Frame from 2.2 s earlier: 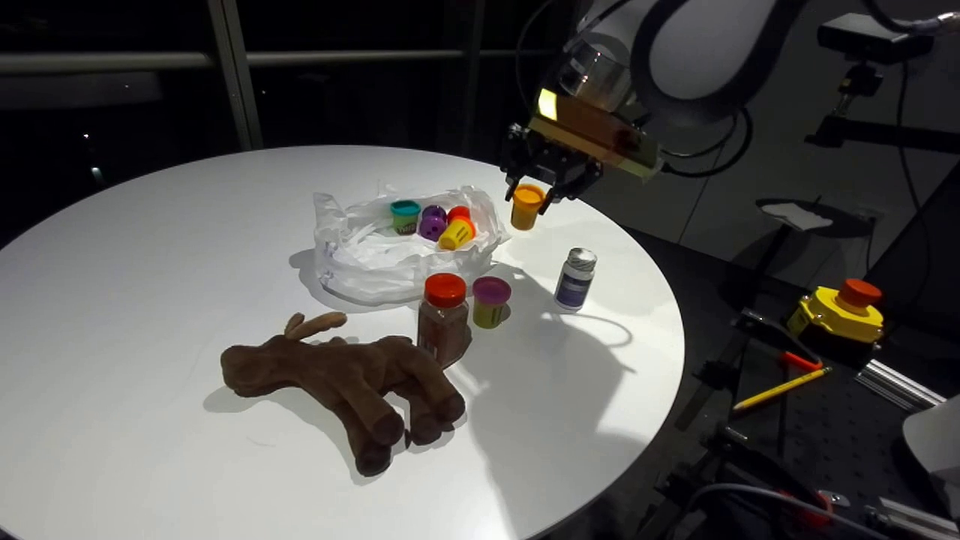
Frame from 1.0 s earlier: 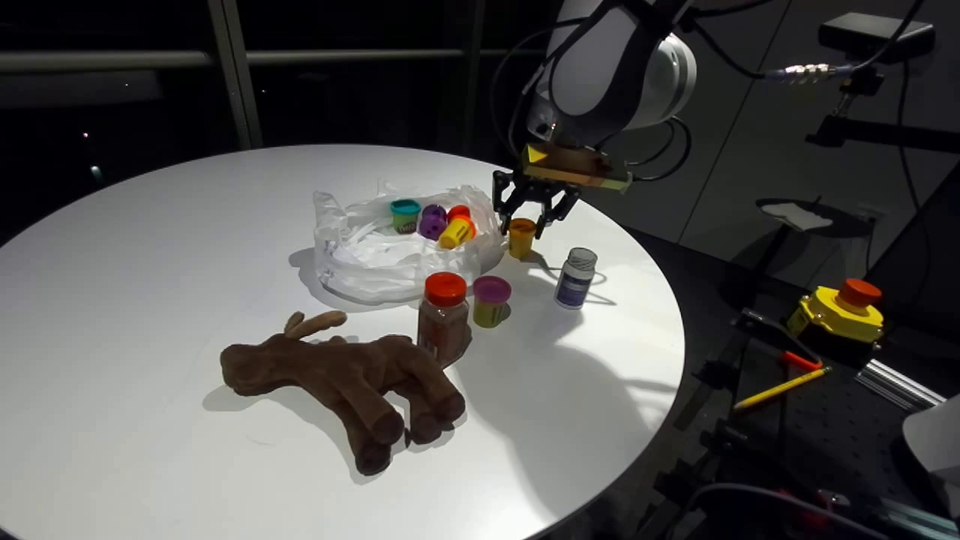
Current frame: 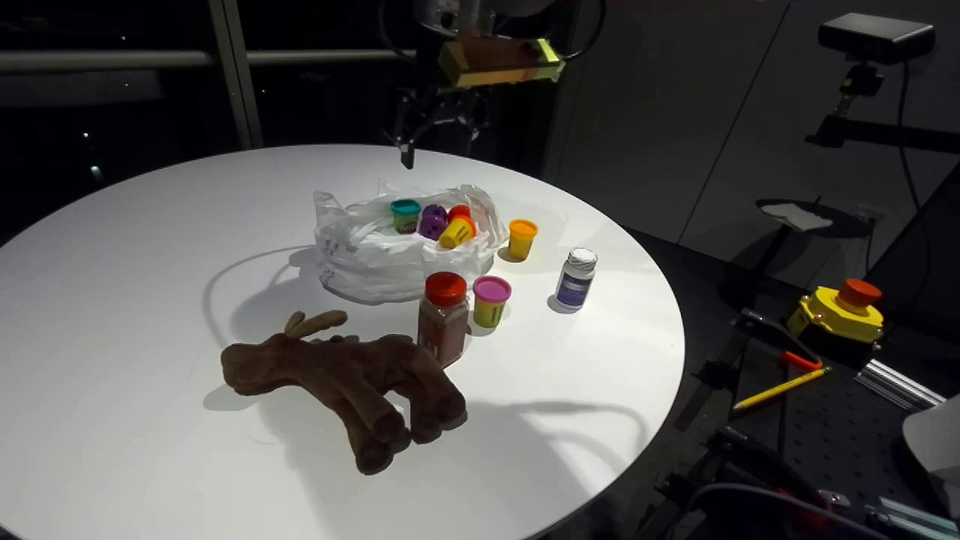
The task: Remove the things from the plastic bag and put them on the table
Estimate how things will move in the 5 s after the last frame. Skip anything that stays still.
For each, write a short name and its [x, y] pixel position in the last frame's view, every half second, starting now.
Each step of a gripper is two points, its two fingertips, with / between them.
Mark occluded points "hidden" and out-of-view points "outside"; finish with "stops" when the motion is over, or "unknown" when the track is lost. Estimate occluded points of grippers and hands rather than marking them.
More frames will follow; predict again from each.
play dough tub with teal lid: [405, 216] [405, 216] [405, 216] [405, 216] [406, 211] [412, 180] [443, 165] [499, 201] [517, 243] [521, 266] [523, 283]
gripper: [461, 151]/[410, 163] [431, 197]/[388, 218] [432, 211]/[393, 233] [430, 202]/[392, 224] [416, 207]/[396, 219] [422, 177]/[401, 186] [447, 142]/[423, 153] [513, 191]/[488, 205] [528, 235]/[505, 248] [533, 271]/[511, 286] [533, 205]/[489, 231]

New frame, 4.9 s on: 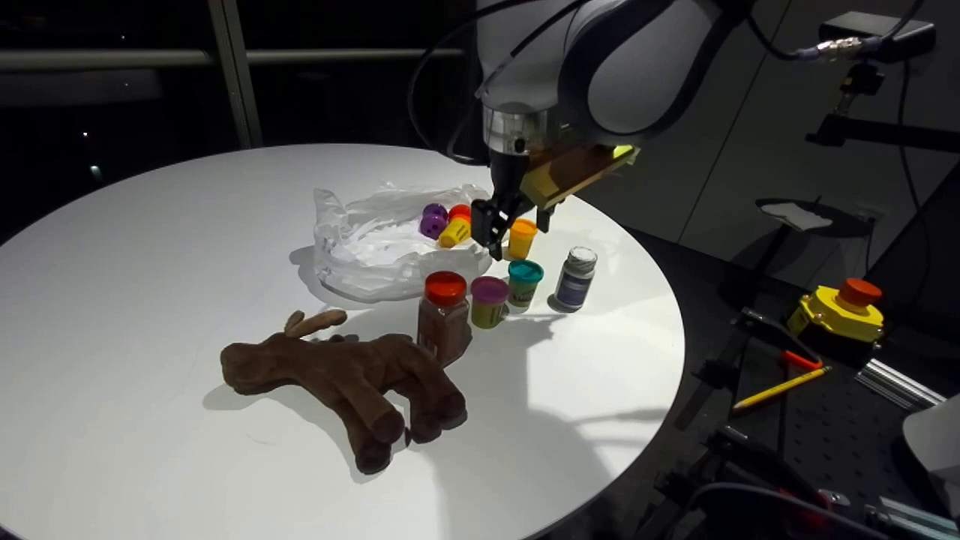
yellow tub with red-orange lid: [458, 233] [458, 233] [458, 233] [459, 233] [455, 213] [450, 183] [462, 183] [491, 209] [521, 258] [537, 319] [527, 344]
gripper: [539, 230]/[497, 256] [502, 162]/[458, 185] [483, 203]/[447, 225] [469, 219]/[437, 241] [463, 230]/[445, 244] [456, 193]/[437, 206] [449, 169]/[429, 186] [476, 216]/[459, 241] [514, 251]/[502, 279] [538, 320]/[535, 350] [520, 349]/[514, 382]

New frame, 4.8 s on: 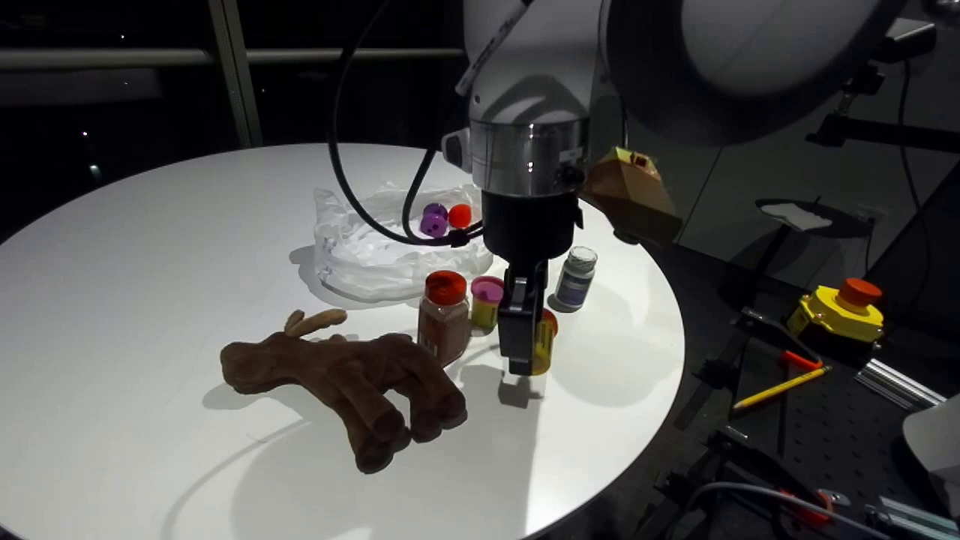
yellow tub with red-orange lid: [535, 341] [514, 348] [502, 353] [493, 356] stops
purple plastic bottle: [434, 222] [434, 222] [434, 222] [434, 222] [434, 222] [434, 222] [432, 219] [421, 198] [411, 178] [423, 177] [463, 201]
white plastic bag: [408, 243] [408, 243] [408, 243] [408, 243] [408, 243] [408, 243] [407, 242] [399, 237] [391, 232] stops
gripper: [527, 336]/[522, 368] [511, 347]/[505, 382] [500, 294]/[485, 353] [492, 215]/[458, 260] [487, 154]/[439, 174] [469, 211]/[418, 218] [446, 218]/[397, 214] [438, 221]/[408, 216] [426, 198]/[403, 193] [410, 157]/[380, 153] [468, 195]/[432, 195]

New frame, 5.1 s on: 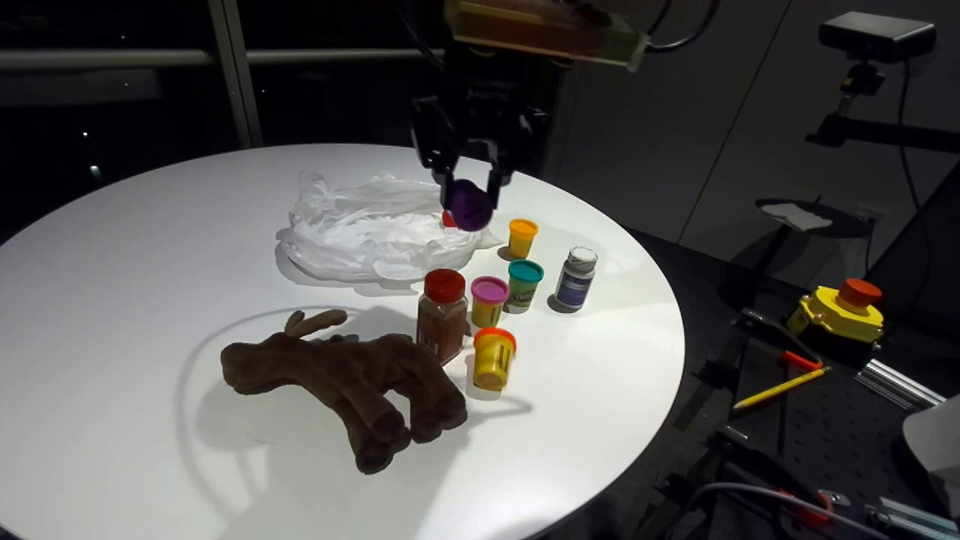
purple plastic bottle: [468, 204] [571, 264] [576, 300] [551, 329] [540, 330] stops
gripper: [486, 205]/[451, 205] [595, 262]/[564, 272] [590, 298]/[568, 314] [561, 320]/[543, 341] [551, 288]/[513, 326] [524, 185]/[468, 202] [484, 155]/[430, 156] [451, 192]/[401, 193] [456, 197]/[408, 201] [466, 201]/[418, 209] [471, 212]/[424, 222]

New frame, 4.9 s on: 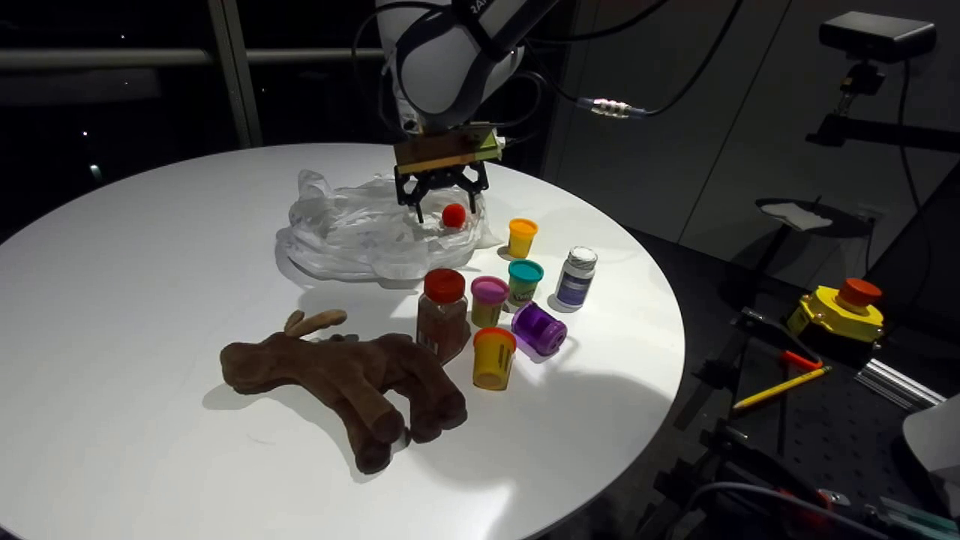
red toy strawberry: [453, 216] [453, 216] [453, 216] [446, 206] [439, 197] [464, 139] [531, 168] [559, 221] [567, 246] stops
gripper: [471, 210]/[424, 219] [471, 210]/[425, 219] [470, 208]/[426, 216] [459, 215]/[438, 219] [451, 198]/[429, 200] [473, 140]/[449, 139] [545, 166]/[520, 166] [570, 224]/[546, 225] [578, 248]/[554, 249] [589, 239]/[548, 239] [573, 190]/[521, 187]

